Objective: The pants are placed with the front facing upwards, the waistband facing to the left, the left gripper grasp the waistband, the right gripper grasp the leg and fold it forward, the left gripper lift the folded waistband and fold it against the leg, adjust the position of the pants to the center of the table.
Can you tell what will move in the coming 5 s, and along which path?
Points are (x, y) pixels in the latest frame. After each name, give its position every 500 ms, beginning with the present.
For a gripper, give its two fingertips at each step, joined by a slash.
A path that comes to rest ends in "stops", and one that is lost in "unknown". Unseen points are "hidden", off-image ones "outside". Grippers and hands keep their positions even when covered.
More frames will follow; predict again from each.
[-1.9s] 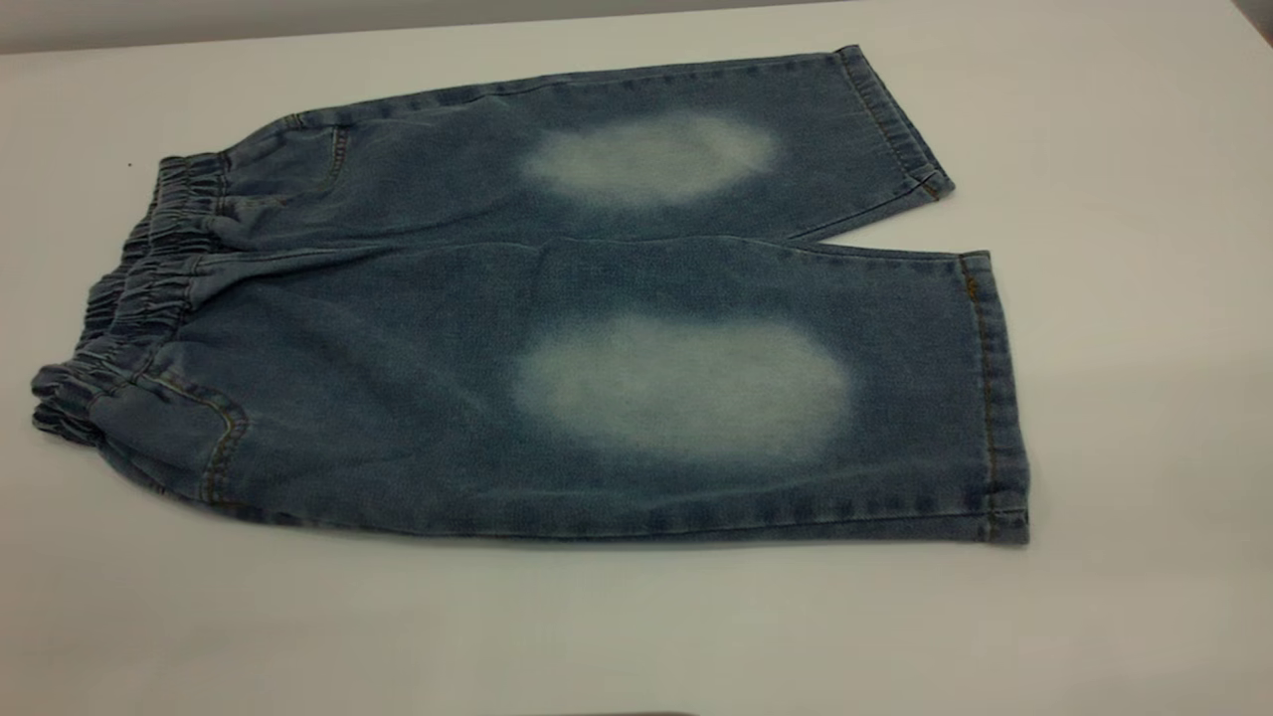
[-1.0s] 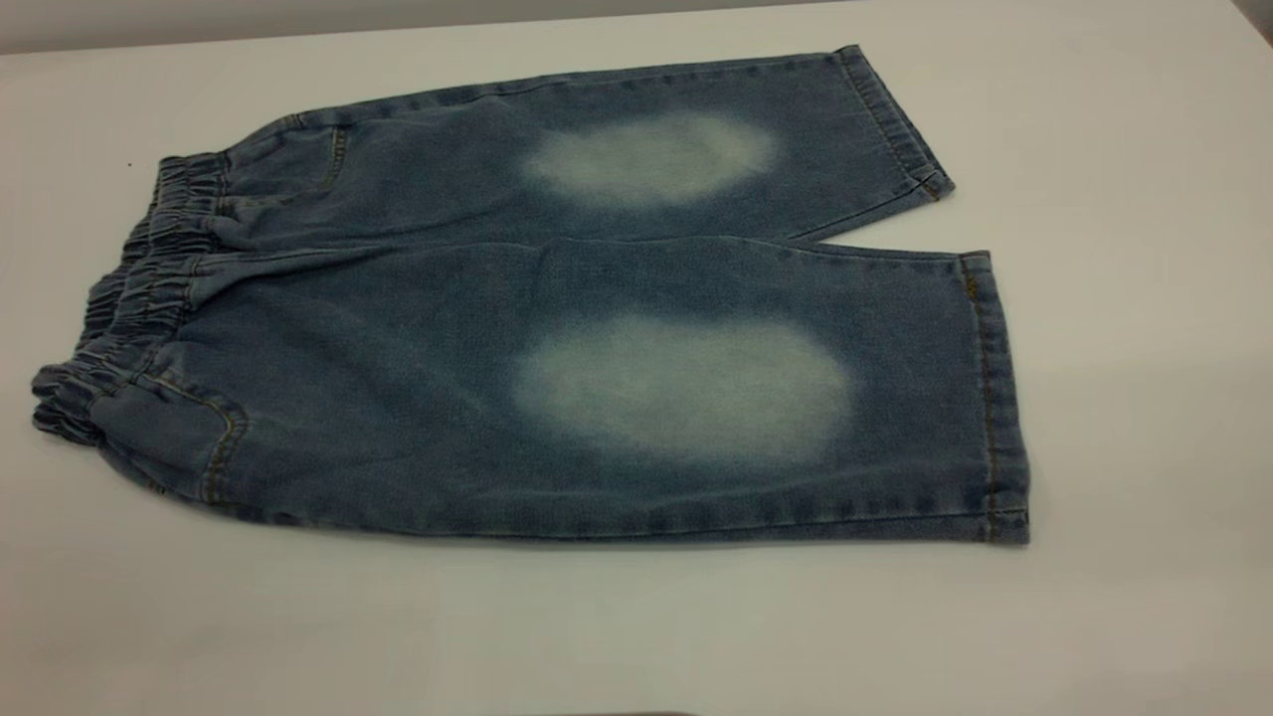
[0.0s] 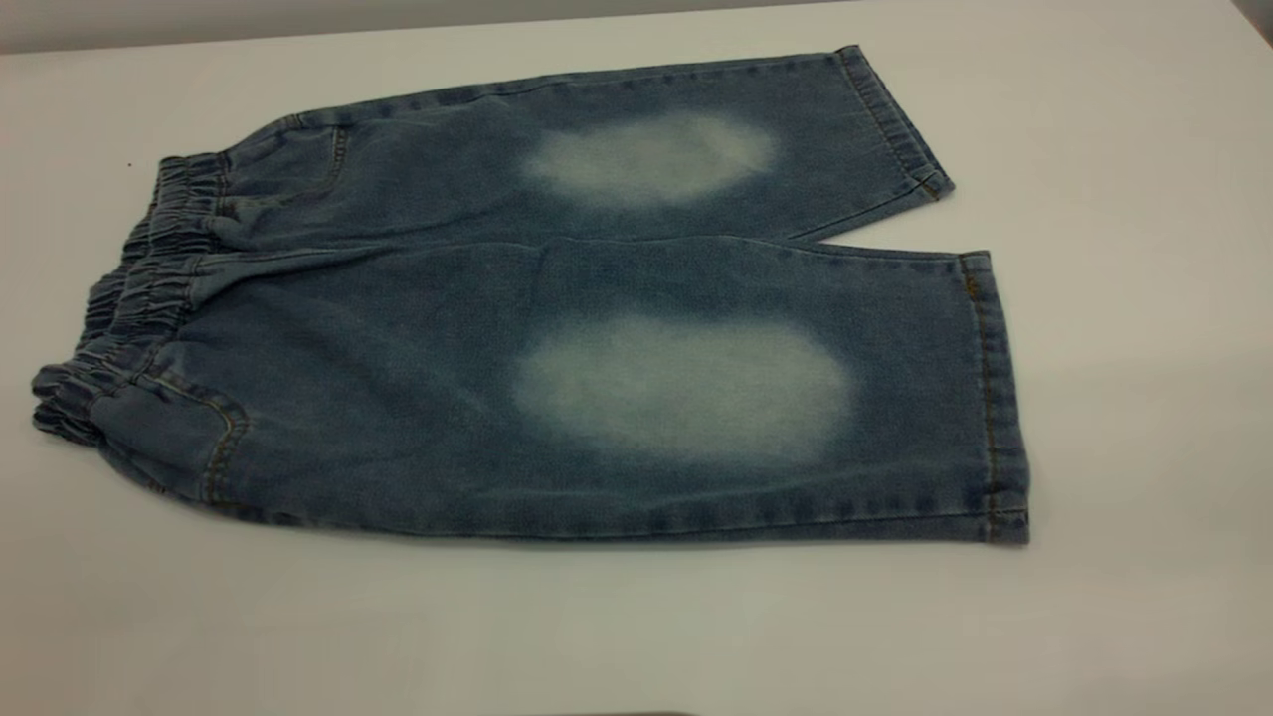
blue denim pants: (551, 314) (551, 314) (551, 314) (551, 314) (551, 314) (551, 314) (551, 316) (574, 309) (600, 300) stops
robot's left gripper: outside outside outside outside outside/(81, 351) (0, 395)/(96, 359) (43, 408)/(107, 382) (153, 325)/(165, 322) (179, 181)/(191, 177) stops
robot's right gripper: outside outside outside (1165, 188)/(1260, 232) (1138, 156)/(1228, 204) (1136, 154)/(1226, 202) (1136, 153)/(1226, 202) (1099, 316)/(1185, 365) (1015, 440)/(1089, 484) (996, 535)/(1066, 575) (949, 478)/(1007, 514)

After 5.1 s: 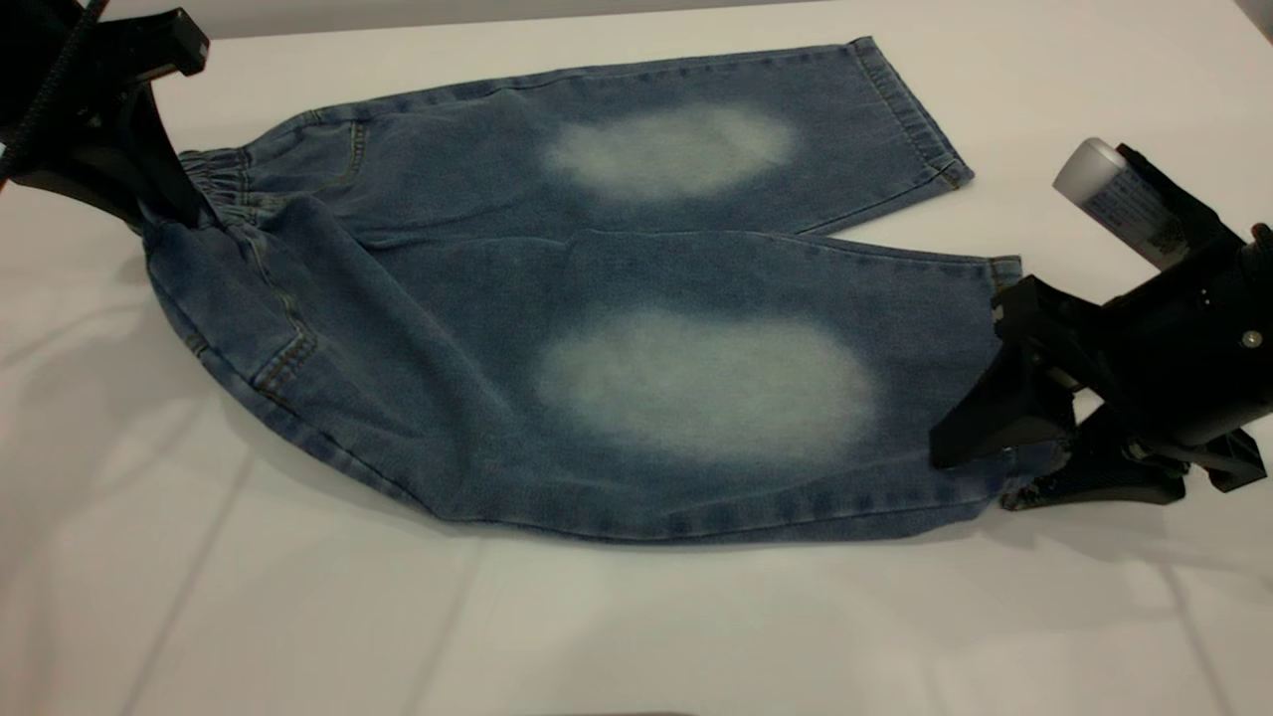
blue denim pants: (599, 294) (597, 303) (628, 326) (639, 233) (609, 183) (576, 161) (547, 164) stops
robot's left gripper: (179, 182)/(190, 179) (180, 197)/(192, 193) (199, 350)/(212, 346) (192, 166)/(204, 159) (171, 95)/(180, 85) (170, 119)/(176, 108) (120, 108)/(127, 95) (91, 118)/(133, 71) (29, 134)/(77, 82) (62, 212)/(127, 185) (25, 276)/(100, 235)
robot's right gripper: (953, 468)/(1004, 500) (951, 463)/(954, 465) (1086, 284)/(1089, 287) (1028, 49)/(1030, 53) outside outside (872, 16)/(875, 26) outside/(862, 52) outside/(811, 15) outside/(787, 64) outside/(781, 72)

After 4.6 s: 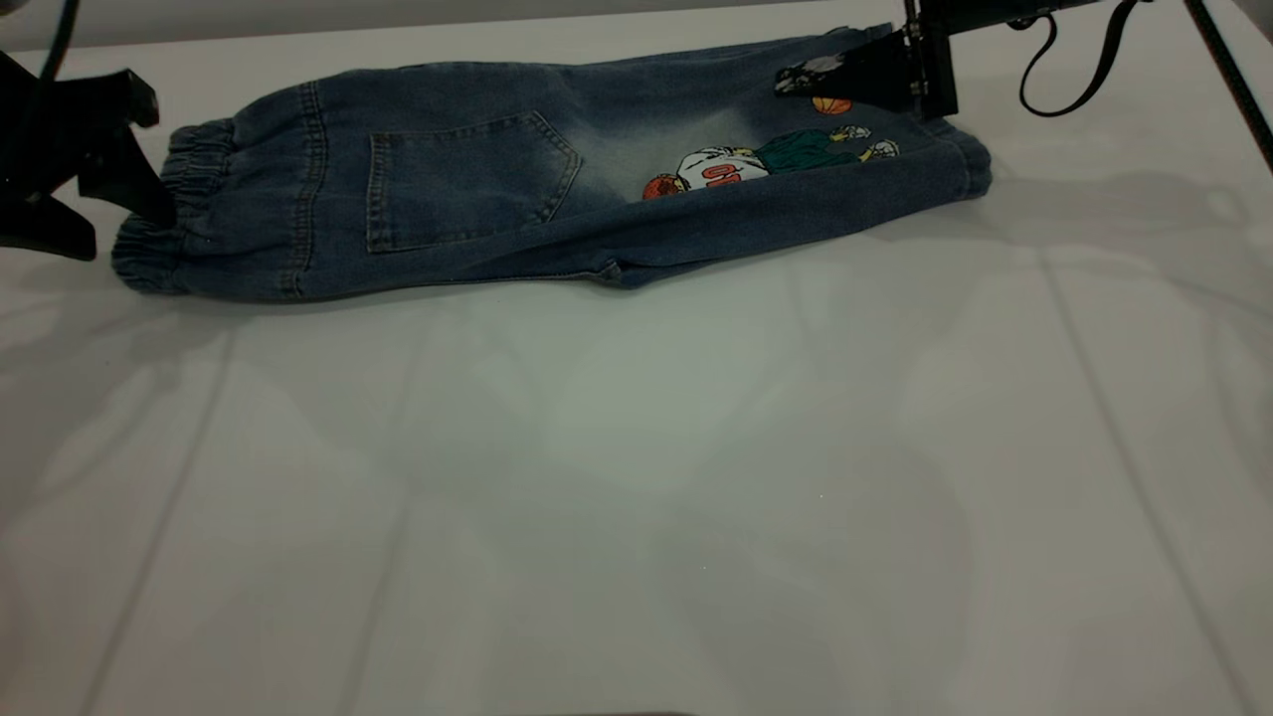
blue denim pants: (545, 171) (545, 171) (545, 171) (546, 171) (550, 169) (552, 163) (539, 151) (512, 168) (564, 163) (606, 163) (605, 180)
robot's left gripper: (63, 212)/(129, 189) (1, 280)/(76, 233) (26, 275)/(89, 219) (88, 296)/(144, 240) (128, 299)/(167, 253) (149, 268)/(155, 261) outside outside outside outside outside
robot's right gripper: outside/(781, 66) outside/(781, 73) outside/(782, 74) outside/(781, 73) outside/(781, 73) outside/(718, 75) (500, 90)/(568, 137) (444, 219)/(517, 252) (631, 132)/(695, 160) (629, 146)/(694, 171) outside

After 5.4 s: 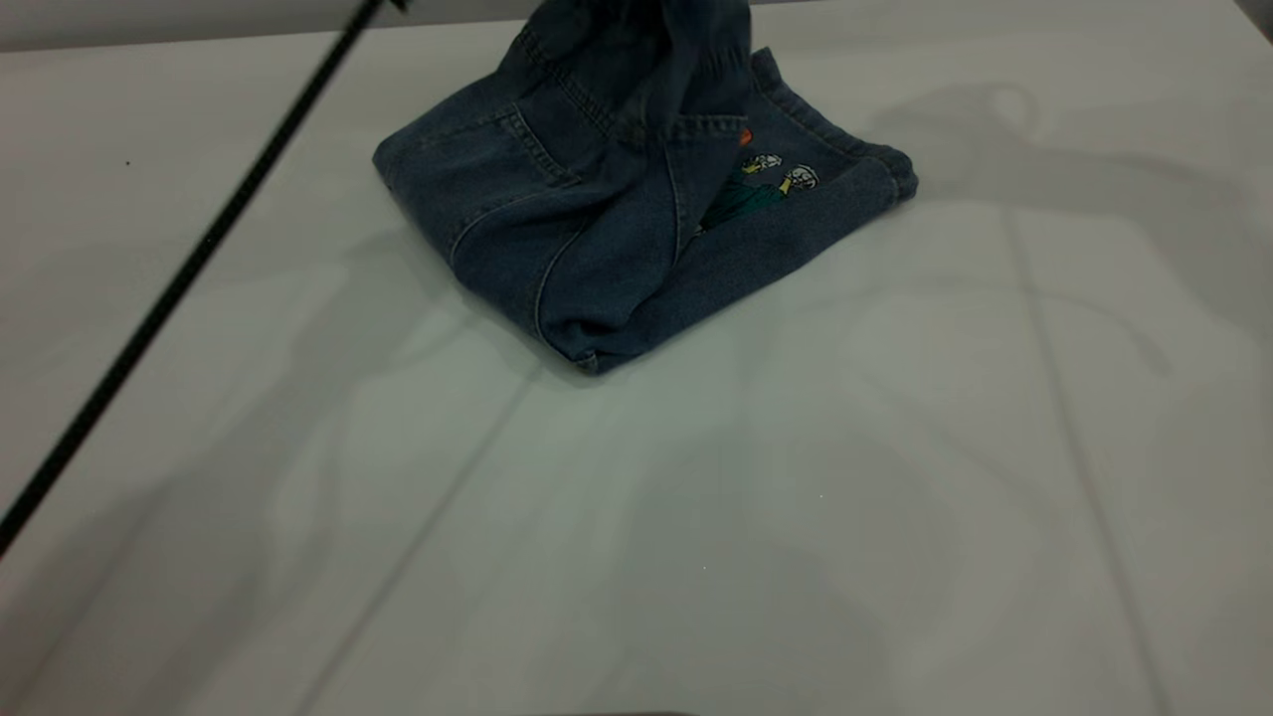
blue denim pants: (625, 185) (626, 185) (627, 185) (627, 185) (618, 203) (608, 226) (600, 242) stops
robot's right gripper: outside outside outside (506, 148)/(579, 115) (658, 250)/(717, 200) (562, 305)/(648, 298) (524, 205)/(619, 206) outside outside outside outside

